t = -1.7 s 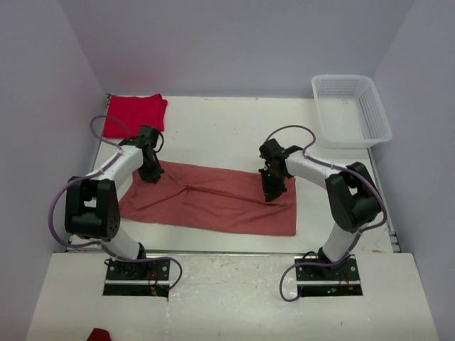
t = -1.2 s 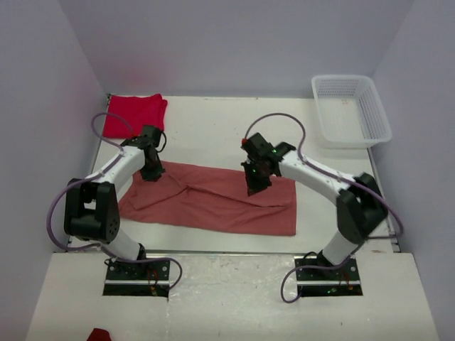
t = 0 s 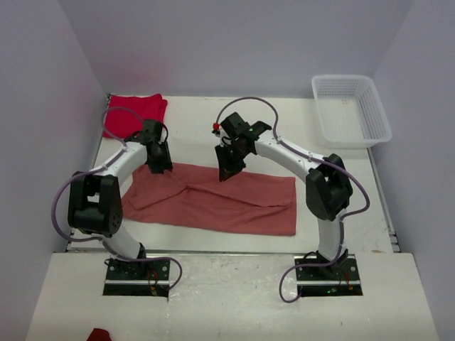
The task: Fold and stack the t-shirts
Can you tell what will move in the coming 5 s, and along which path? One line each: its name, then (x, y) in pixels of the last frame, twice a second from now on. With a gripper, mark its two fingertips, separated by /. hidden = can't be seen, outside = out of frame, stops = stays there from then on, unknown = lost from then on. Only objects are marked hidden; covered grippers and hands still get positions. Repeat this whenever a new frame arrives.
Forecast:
salmon-pink t-shirt: (210, 198) (210, 198) (210, 198) (210, 198) (210, 198) (210, 198) (210, 198) (214, 196) (228, 193) (240, 188) (241, 184)
robot's left gripper: (164, 172)/(171, 170) (169, 176)/(172, 175) (171, 177)/(171, 177) (187, 206)/(189, 205) (190, 179)/(190, 179) (165, 171)/(165, 171) (167, 181)/(167, 181) (170, 177)/(170, 177) (189, 164)/(189, 164) (208, 148)/(208, 148) (213, 143)/(213, 143)
robot's right gripper: (221, 180)/(223, 179) (239, 173)/(241, 173) (242, 178)/(243, 178) (242, 180)/(243, 180) (242, 177)/(242, 177) (246, 186)/(246, 186) (251, 198)/(251, 198) (253, 203)/(253, 203) (260, 196)/(260, 196) (264, 214)/(264, 214) (256, 224)/(256, 224)

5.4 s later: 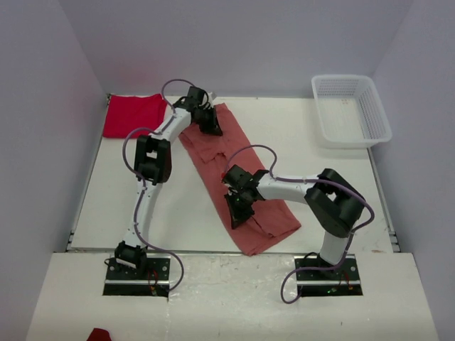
salmon-pink t-shirt: (237, 181) (233, 179) (232, 178) (232, 178) (228, 174) (224, 171) stops
robot's left gripper: (222, 135)/(222, 135) (227, 129)/(227, 129) (219, 93)/(219, 93) (215, 134)/(215, 134) (216, 128)/(216, 128) (216, 124)/(216, 124) (204, 104)/(205, 104) (196, 138)/(197, 138) (200, 135)/(201, 135) (202, 140)/(204, 140) (201, 143)/(203, 143)
robot's right gripper: (233, 227)/(233, 227) (212, 214)/(212, 214) (222, 184)/(222, 184) (248, 212)/(248, 212) (241, 223)/(241, 223) (219, 204)/(219, 204) (231, 174)/(245, 171) (245, 172)/(245, 172) (241, 190)/(243, 190) stops

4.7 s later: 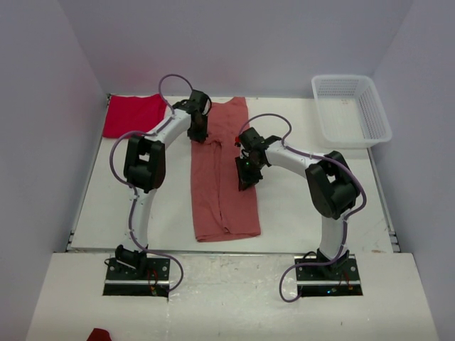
robot's left gripper: (201, 142)/(203, 142) (199, 144)/(203, 144) (202, 144)/(202, 144) (198, 152)/(198, 152) (190, 155)/(199, 154) (198, 158)/(198, 158) (212, 147)/(212, 147) (219, 142)/(219, 142) (221, 138)/(221, 138) (205, 129)/(209, 130) (173, 185)/(186, 185)
robot's right gripper: (240, 189)/(242, 189) (240, 188)/(243, 188) (241, 190)/(244, 190) (242, 191)/(244, 191) (242, 191)/(245, 191) (253, 203)/(253, 203) (249, 213)/(249, 213) (243, 218)/(243, 218) (235, 209)/(235, 209) (239, 196)/(239, 195) (242, 230)/(262, 228)

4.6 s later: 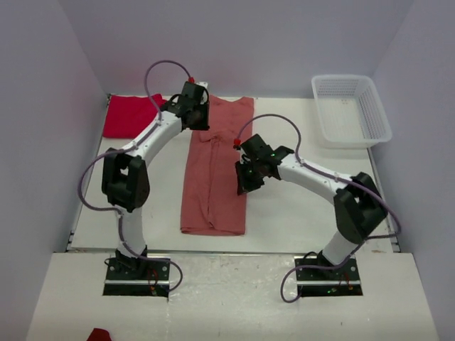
robot's left gripper: (203, 127)/(208, 128) (173, 191)/(185, 190) (172, 205)/(182, 204) (173, 204)/(182, 203) (176, 216)/(182, 214) (175, 215)/(182, 213) (175, 216)/(182, 214) (173, 219)/(182, 217) (172, 225)/(183, 222) (175, 231)/(185, 228) (177, 230)/(186, 227)
robot's right gripper: (238, 193)/(240, 193) (242, 234)/(262, 232) (237, 228)/(258, 226) (223, 206)/(245, 203) (238, 225)/(257, 229) (227, 226)/(240, 231) (235, 230)/(246, 234) (236, 230)/(243, 233) (240, 233)/(240, 233) stops

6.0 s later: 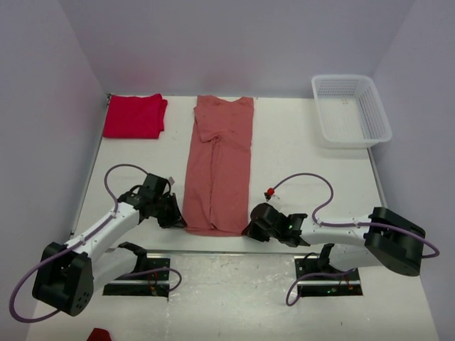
salmon-pink t-shirt: (220, 167) (223, 169) (223, 166) (225, 150) (226, 146) (226, 144) stops
robot's left gripper: (186, 225)/(186, 225) (187, 226)/(187, 226) (189, 219)/(189, 219) (200, 176)/(200, 176) (201, 151)/(201, 151) (201, 148)/(201, 148) (197, 147)/(201, 146) (200, 104)/(201, 104) (227, 164)/(227, 164) (230, 154)/(230, 154) (226, 141)/(226, 141)
robot's right gripper: (243, 233)/(243, 233) (255, 235)/(255, 235) (251, 225)/(251, 225) (257, 174)/(257, 174) (257, 154)/(257, 154) (255, 147)/(255, 147) (248, 140)/(257, 140) (263, 126)/(263, 126) (250, 165)/(250, 165) (246, 169)/(246, 169) (246, 174)/(246, 174)

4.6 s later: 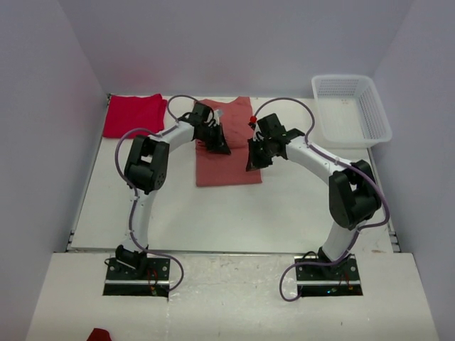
salmon-pink t-shirt: (227, 142) (227, 142) (227, 142) (225, 143) (225, 143) (225, 143) (226, 145) (226, 152) (224, 170) (223, 184) (223, 184)
robot's left gripper: (230, 153)/(230, 153) (226, 140)/(226, 140) (219, 145)/(219, 145) (216, 142)/(216, 142) (216, 122)/(216, 122) (203, 149)/(203, 149) (203, 160)/(203, 160) (203, 167)/(203, 167) (202, 192)/(202, 192) (197, 203)/(197, 203) (195, 174)/(199, 174)
robot's right gripper: (247, 170)/(247, 170) (246, 174)/(246, 174) (238, 162)/(238, 162) (237, 166)/(237, 166) (237, 160)/(237, 160) (246, 157)/(246, 157) (247, 171)/(247, 171) (249, 180)/(249, 180) (249, 200)/(249, 200) (247, 214)/(247, 214) (238, 199)/(248, 197)

